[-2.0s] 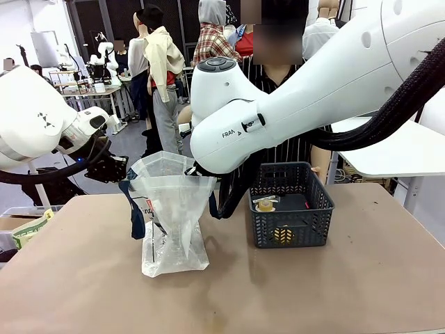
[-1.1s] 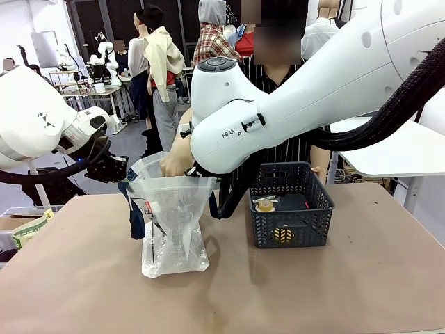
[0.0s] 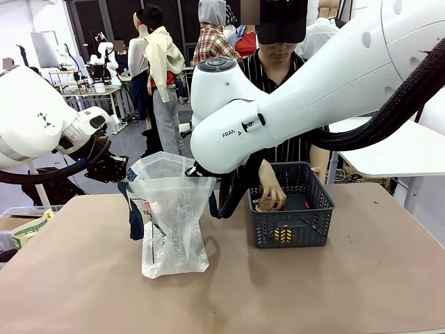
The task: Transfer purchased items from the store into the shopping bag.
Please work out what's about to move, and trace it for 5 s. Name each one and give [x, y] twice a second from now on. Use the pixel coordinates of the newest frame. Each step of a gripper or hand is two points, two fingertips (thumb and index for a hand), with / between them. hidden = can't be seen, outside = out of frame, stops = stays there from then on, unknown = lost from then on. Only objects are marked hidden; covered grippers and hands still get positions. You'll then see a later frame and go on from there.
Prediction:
small tan tape roll: [265, 205] [265, 205] hidden hidden hidden hidden hidden [161, 170] [176, 203] stops
small flat white packet: [266, 201] [265, 204] hidden hidden hidden [276, 161] hidden [161, 160] hidden hidden hidden
black and red pen: [306, 203] [306, 203] [306, 203] [306, 204] [298, 195] [282, 167] hidden [163, 152] hidden hidden hidden
hand on the left: [261, 201]/[272, 209] [264, 205]/[274, 211] [270, 207]/[283, 213] [280, 216]/[293, 221] [279, 205]/[288, 212] [259, 154]/[253, 167] [188, 132]/[179, 139] [173, 166]/[156, 175] [202, 167]/[185, 178] [277, 175]/[273, 179] [281, 225]/[290, 231]

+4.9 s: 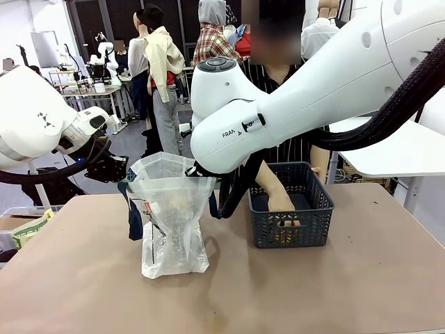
dark gray plastic basket: [289, 205] [289, 205] [289, 205] [289, 205] [289, 205] [289, 205] [282, 186] [299, 162] [317, 148] [334, 133] [363, 126]
round yellow item: [282, 235] [291, 200] hidden hidden hidden hidden hidden hidden hidden hidden hidden
hand on the left: [277, 233]/[289, 237] [300, 193]/[293, 208] outside [198, 151]/[189, 157] outside [247, 189]/[248, 205] [242, 175]/[244, 190] [262, 153]/[264, 162] [289, 138]/[294, 146] [315, 127]/[324, 131] [346, 119]/[362, 123]
hand on the right: [311, 169]/[319, 184] [311, 169]/[319, 184] [311, 169]/[319, 184] [311, 169]/[319, 184] [311, 169]/[319, 184] [311, 169]/[318, 184] [302, 151]/[311, 167] outside outside outside outside
robot's left gripper: [128, 187]/[128, 187] [128, 187]/[128, 187] [128, 187]/[128, 187] [128, 187]/[128, 187] [128, 187]/[128, 187] [144, 183]/[144, 183] [154, 179]/[150, 181] [162, 172]/[155, 179] [165, 169]/[158, 176] [170, 164]/[164, 172] [175, 159]/[170, 168]
robot's right gripper: [209, 187]/[208, 187] [209, 187]/[208, 187] [209, 187]/[208, 187] [209, 187]/[208, 187] [209, 187]/[208, 187] [191, 184]/[190, 184] [183, 180]/[182, 181] [181, 181]/[181, 181] [176, 181]/[176, 182] [175, 182]/[174, 183] [169, 184]/[168, 184]

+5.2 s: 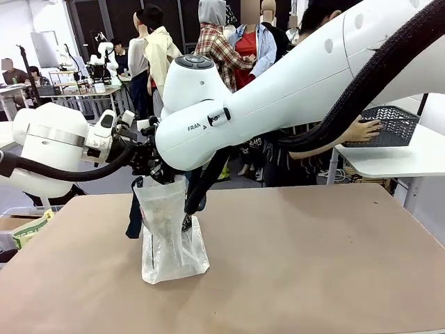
translucent shopping bag with blue handles: [170, 221] [170, 221] [170, 221] [170, 221] [170, 221] [170, 221] [170, 221] [168, 221] [152, 217] [123, 209] [84, 196]
dark gray plastic basket: [378, 126] [387, 129] [394, 135] stops
hand on the left: [361, 116]/[380, 121] [377, 118]/[395, 125] [382, 127]/[400, 134] [383, 128]/[400, 136] [383, 128]/[401, 138] [383, 128]/[401, 140] [384, 128]/[402, 140] [384, 129]/[403, 140] [383, 134]/[396, 142] [381, 141]/[386, 145] outside
robot's left gripper: [178, 160]/[173, 169] [178, 165]/[172, 173] [176, 169]/[176, 169] [176, 169]/[176, 169] [176, 169]/[176, 169] [176, 169]/[176, 169] [176, 169]/[175, 169] [174, 168]/[174, 168] [165, 160]/[164, 160] [137, 143]/[137, 143] [116, 130]/[116, 130]
robot's right gripper: [168, 184]/[167, 185] [168, 184]/[167, 185] [169, 185]/[168, 185] [169, 185]/[168, 186] [173, 185]/[167, 187] [181, 179]/[160, 188] [193, 165]/[162, 176] [230, 140]/[197, 148] [311, 157]/[276, 158] [310, 178]/[276, 175] [308, 182]/[274, 178]

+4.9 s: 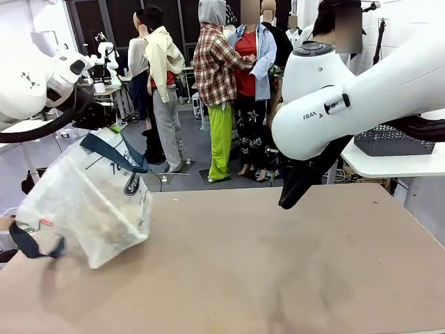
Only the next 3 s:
translucent shopping bag with blue handles: [87, 198] [71, 184] [33, 191] [37, 195] [52, 198] [61, 200] [61, 200]
small tan tape roll: [108, 227] [110, 205] [54, 219] [51, 225] [65, 227] [74, 228] [74, 228]
round yellow item: hidden [102, 214] [38, 226] hidden hidden hidden hidden
robot's left gripper: [118, 131]/[118, 131] [85, 121]/[84, 121] [53, 127]/[52, 127] [69, 140]/[68, 140] [83, 130]/[68, 131] [115, 112]/[88, 119] [162, 159]/[134, 167]
robot's right gripper: [308, 182]/[274, 178] [307, 185]/[274, 181] [305, 189]/[272, 184] [299, 193]/[266, 188] stops

